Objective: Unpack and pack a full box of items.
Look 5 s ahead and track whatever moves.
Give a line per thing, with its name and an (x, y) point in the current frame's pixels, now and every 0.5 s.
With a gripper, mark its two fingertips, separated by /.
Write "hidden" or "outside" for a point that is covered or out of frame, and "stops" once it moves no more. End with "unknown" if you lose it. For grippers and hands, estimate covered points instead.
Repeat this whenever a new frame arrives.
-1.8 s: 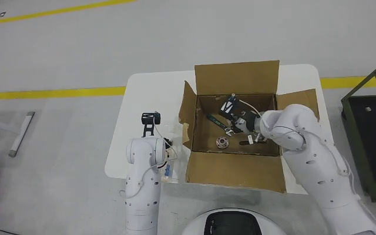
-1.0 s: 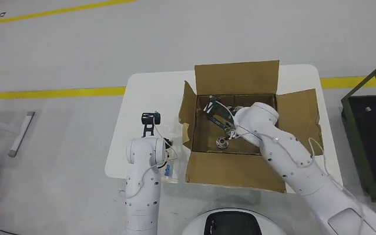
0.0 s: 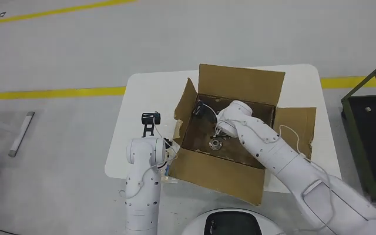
green-handled adjustable wrench: hidden hidden hidden hidden hidden hidden hidden (241, 108) (239, 108) (257, 95) (296, 95)
robot's right gripper: (214, 125)/(220, 116) (213, 126)/(221, 119) (212, 129)/(222, 120) (212, 130)/(221, 122) (216, 126)/(218, 124) (216, 122)/(218, 121) (222, 115)/(223, 114) (238, 107)/(239, 106) (236, 106)/(237, 105) (251, 94)/(252, 93) (294, 89)/(296, 89)

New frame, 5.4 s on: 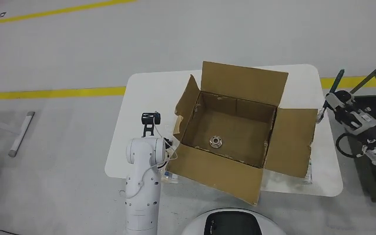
open cardboard box: (229, 130) (229, 130) (229, 130) (229, 130) (229, 130) (229, 130) (229, 130) (226, 124) (224, 117) stops
green-handled adjustable wrench: (330, 97) (338, 120) (324, 142) (315, 149) (314, 149) (314, 149) (314, 149) (314, 149) (314, 149) (314, 149) hidden
robot's right gripper: (327, 94)/(328, 94) (339, 117)/(341, 117) (321, 142)/(323, 142) (313, 148)/(315, 148) (310, 125)/(334, 133) (329, 120)/(317, 130) (302, 121)/(299, 126) (291, 103)/(291, 104) (284, 90)/(284, 90) (288, 80)/(294, 87) (285, 82)/(304, 73)

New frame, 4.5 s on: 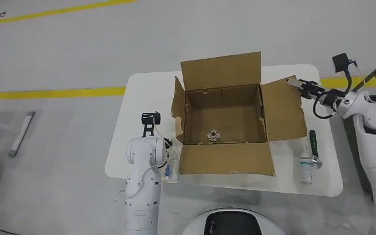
robot's right gripper: (288, 80)/(294, 87) (285, 82)/(304, 73) (241, 109)/(241, 109) (230, 117)/(230, 116) (230, 117)/(230, 117) (223, 121)/(223, 121) (219, 124)/(219, 124) (216, 126)/(217, 126) (207, 132)/(217, 126) (206, 135)/(217, 128) (206, 136)/(217, 129)

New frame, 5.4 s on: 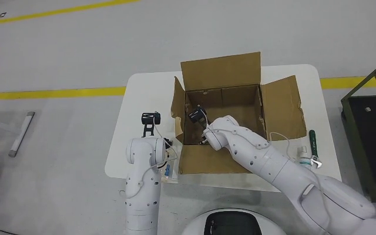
round metal flange: hidden hidden hidden (225, 113) (237, 103) (260, 89) (267, 96) (273, 92) (300, 91) (317, 106) (313, 116)
robot's right gripper: (206, 137)/(216, 130) (207, 131)/(211, 128) (212, 109)/(216, 109) (224, 109)/(227, 109) (231, 95)/(235, 95) (263, 83)/(269, 83) (262, 93)/(268, 92) (264, 90)/(269, 89) (306, 81)/(313, 82) (326, 106)/(332, 108) (322, 119)/(328, 121)

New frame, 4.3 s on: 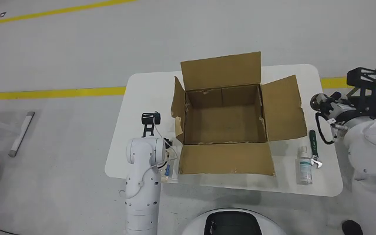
round metal flange: (318, 102) (315, 112) (311, 122) (308, 131) (304, 131) (302, 132) (307, 127) (363, 83) (351, 82) (323, 92) (315, 95)
robot's left gripper: (141, 142)/(174, 143) (141, 142)/(174, 143) (141, 142)/(174, 143) (141, 142)/(174, 143) (141, 142)/(174, 143) (141, 142)/(174, 143) (141, 142)/(174, 143) (141, 142)/(174, 143) (141, 142)/(174, 143) (141, 142)/(174, 143) (133, 145)/(167, 148)
robot's right gripper: (320, 95)/(326, 97) (331, 116)/(337, 119) (307, 122)/(313, 123) (302, 125)/(308, 126) (299, 124)/(304, 125) (295, 126)/(302, 127) (294, 120)/(314, 123) (360, 74)/(361, 75) (350, 69)/(350, 69) (313, 81)/(314, 81) (314, 83)/(314, 82)

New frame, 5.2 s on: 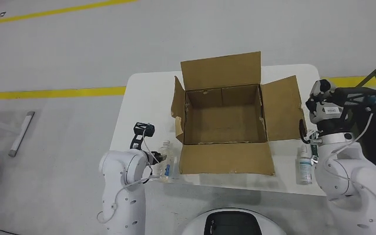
round metal flange: (317, 94) (313, 92) (310, 91) (313, 89) (324, 82) (324, 81) (328, 82) (332, 82) (331, 82) (323, 82) (320, 84)
clear plastic bottle: (166, 161) (166, 161) (166, 161) (166, 161) (160, 155) (152, 134) (171, 122) (191, 109) (199, 101) (185, 101) (182, 104)
robot's left gripper: (134, 151)/(167, 158) (140, 159)/(171, 165) (143, 163)/(174, 168) (146, 166)/(175, 171) (153, 165)/(166, 167) (139, 136)/(154, 136) (161, 104)/(178, 108) (193, 108)/(210, 113) (189, 110)/(205, 114) (178, 109)/(194, 109) (172, 113)/(188, 112)
robot's right gripper: (315, 81)/(316, 81) (311, 76)/(311, 76) (309, 78)/(309, 78) (310, 78)/(311, 78) (326, 69)/(326, 69) (324, 68)/(325, 68) (327, 69)/(328, 69) (333, 72)/(334, 72) (331, 70)/(331, 70) (322, 70)/(322, 70) (318, 72)/(318, 72)

